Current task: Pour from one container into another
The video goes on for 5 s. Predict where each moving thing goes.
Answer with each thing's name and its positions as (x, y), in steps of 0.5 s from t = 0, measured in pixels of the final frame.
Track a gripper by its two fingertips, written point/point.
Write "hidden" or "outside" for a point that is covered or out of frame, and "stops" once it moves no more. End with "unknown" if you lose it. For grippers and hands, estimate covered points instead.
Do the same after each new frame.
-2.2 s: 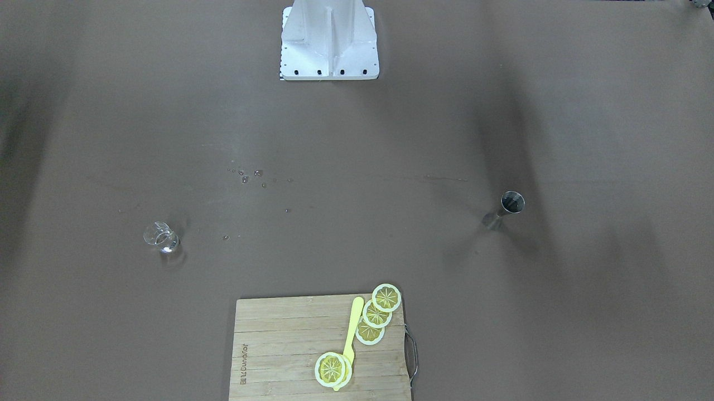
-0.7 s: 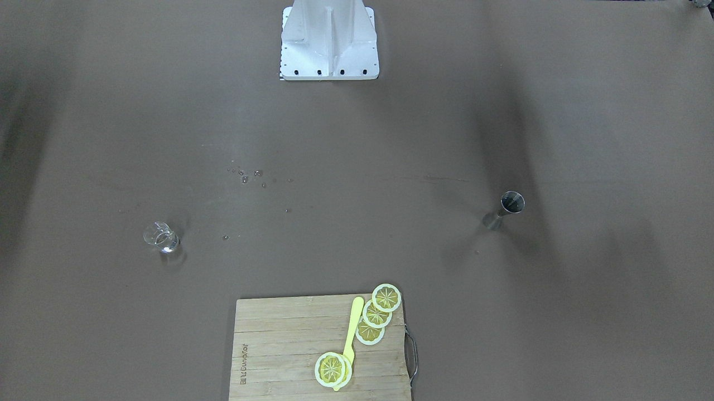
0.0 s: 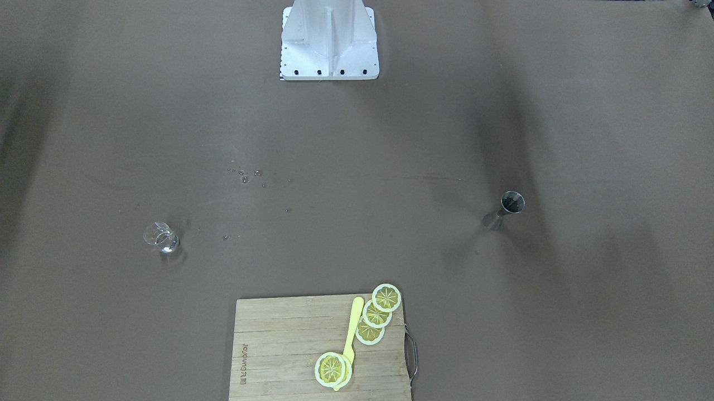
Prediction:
robot's left gripper: outside outside outside outside outside outside outside outside outside/(676, 157) (629, 155)/(586, 156) (537, 137)/(495, 138)
robot's right gripper: outside outside outside outside outside outside outside outside outside (7, 201)/outside (26, 211)/outside

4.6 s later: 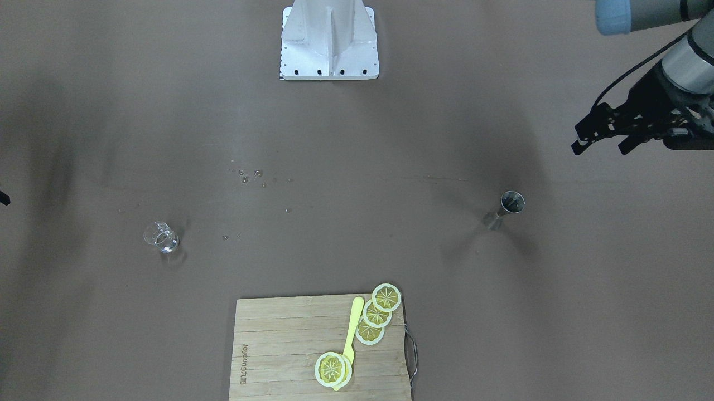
robot's left gripper: (620, 153)/(577, 153) (527, 137)/(485, 138) (524, 139)/(485, 138) (520, 146)/(480, 147) (508, 162)/(469, 162) (512, 170)/(474, 171) (516, 181)/(479, 184) (520, 192)/(483, 196) (521, 205)/(485, 211) (524, 207)/(489, 214) (521, 211)/(488, 217)
robot's right gripper: (7, 202)/outside (32, 211)/outside (78, 201)/(42, 237) (106, 200)/(80, 237) (124, 214)/(102, 252) (125, 214)/(103, 252) (127, 209)/(107, 247) (130, 203)/(112, 242) (135, 212)/(117, 251) (151, 217)/(134, 254) (155, 217)/(139, 252)

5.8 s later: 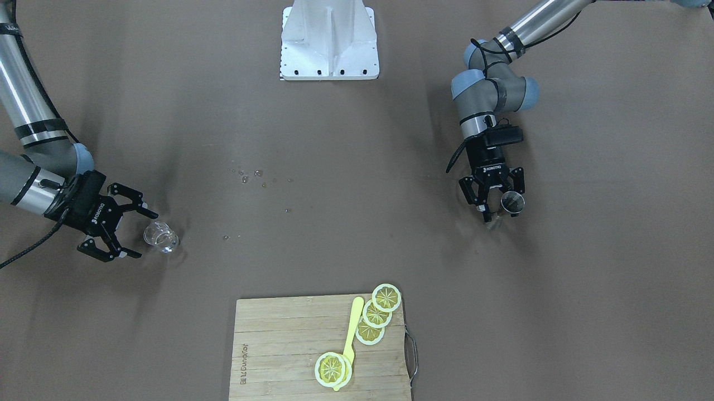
steel double-cone jigger: (504, 211) (507, 210) (509, 210) (502, 210) (463, 213) (427, 212) (400, 200) (374, 188) (358, 170) (343, 152) (336, 145)
robot's left gripper: (516, 216)/(487, 222) (507, 221)/(499, 223) (520, 222)/(510, 224) (510, 224)/(499, 224) (465, 229)/(454, 228) (430, 230)/(419, 227) (398, 218)/(389, 213) (371, 204)/(364, 198) (324, 171)/(318, 164) (332, 160)/(327, 153) (331, 161)/(326, 154)
robot's right gripper: (155, 219)/(140, 254) (160, 222)/(144, 259) (164, 223)/(148, 259) (170, 221)/(155, 256) (172, 220)/(159, 254) (173, 222)/(161, 251) (174, 222)/(162, 250) (173, 225)/(164, 248) (174, 226)/(166, 246) (172, 226)/(164, 246) (164, 229)/(155, 249)

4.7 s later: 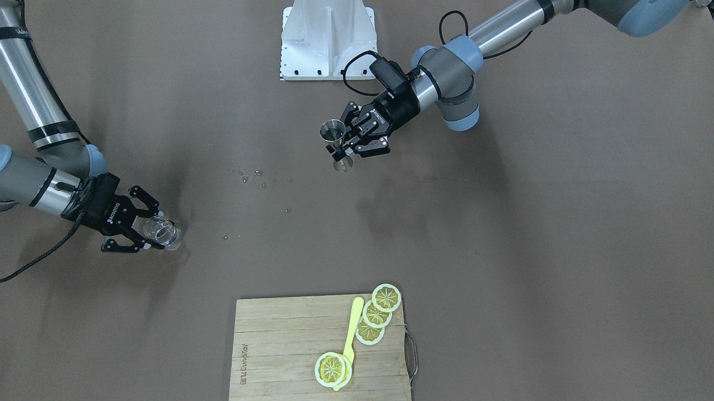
small clear glass cup: (162, 232) (147, 234) (131, 236) (132, 233) (147, 225) (163, 217) (170, 205) (177, 194) (186, 182) (202, 172) (218, 162)
steel double-cone jigger: (337, 145) (335, 146) (333, 147) (331, 148) (327, 150) (324, 151) stops
robot's left gripper: (332, 160)/(327, 153) (330, 161)/(325, 154) (329, 161)/(324, 155) (326, 163)/(321, 156) (323, 164)/(318, 157) (319, 166)/(314, 160) stops
robot's right gripper: (171, 226)/(163, 246) (157, 229)/(148, 250) (146, 230)/(137, 251) (138, 233)/(127, 255) (155, 232)/(141, 253) (176, 218)/(161, 238) (191, 203)/(180, 222) (194, 190)/(186, 211) (190, 181)/(181, 203) (193, 173)/(181, 196) (221, 162)/(210, 182)

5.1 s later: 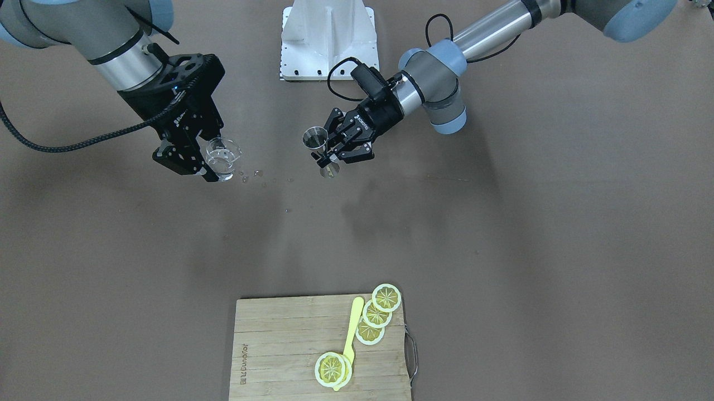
small clear glass cup: (222, 159) (238, 153) (243, 149) (246, 145) (250, 142) (257, 140) (263, 138) (266, 132) (270, 126) (274, 122) (279, 119)
robot's right gripper: (226, 160)/(215, 181) (238, 157)/(229, 176) (236, 152)/(228, 171) (238, 148)/(230, 168) (246, 147)/(240, 166) (250, 146)/(244, 165) (257, 142)/(252, 162) (260, 136)/(255, 155) (260, 130)/(255, 149) (264, 125)/(260, 144) (269, 122)/(265, 141)

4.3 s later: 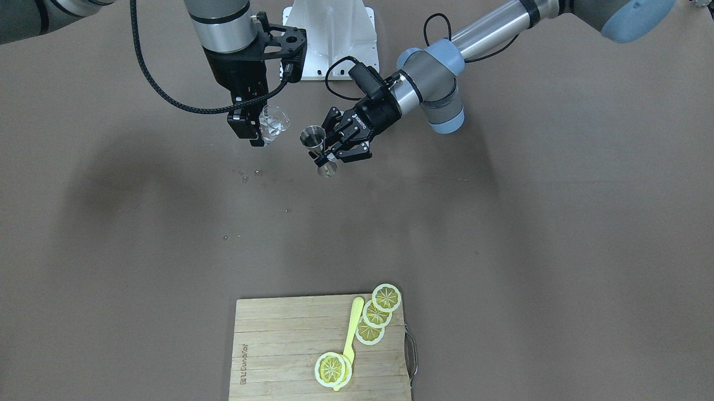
small clear glass cup: (272, 124) (277, 120) (281, 119) (285, 120) (287, 120) (286, 117) (283, 115) (282, 115) (286, 119) (290, 123) (291, 124)
robot's right gripper: (263, 127)/(258, 146) (266, 123)/(262, 142) (271, 120)/(267, 139) (274, 121)/(270, 140) (276, 121)/(272, 140) (275, 118)/(271, 138) stops

